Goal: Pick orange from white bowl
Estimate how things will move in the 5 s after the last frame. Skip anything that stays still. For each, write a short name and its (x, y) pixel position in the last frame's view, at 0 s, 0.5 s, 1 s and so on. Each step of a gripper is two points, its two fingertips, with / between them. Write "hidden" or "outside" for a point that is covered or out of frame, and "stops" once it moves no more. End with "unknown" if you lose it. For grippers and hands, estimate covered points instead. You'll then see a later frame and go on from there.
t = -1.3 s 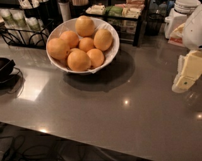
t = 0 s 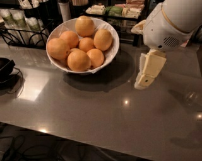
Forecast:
robot gripper: (138, 87)/(132, 31) (135, 86)/(131, 30) (120, 80)/(122, 28) (105, 72)/(111, 25) (100, 71)/(108, 27) (86, 69)/(97, 29) (79, 68)/(88, 35) (75, 66)/(82, 39) (73, 64)/(79, 43) (74, 67)/(79, 48) (74, 68)/(79, 50)

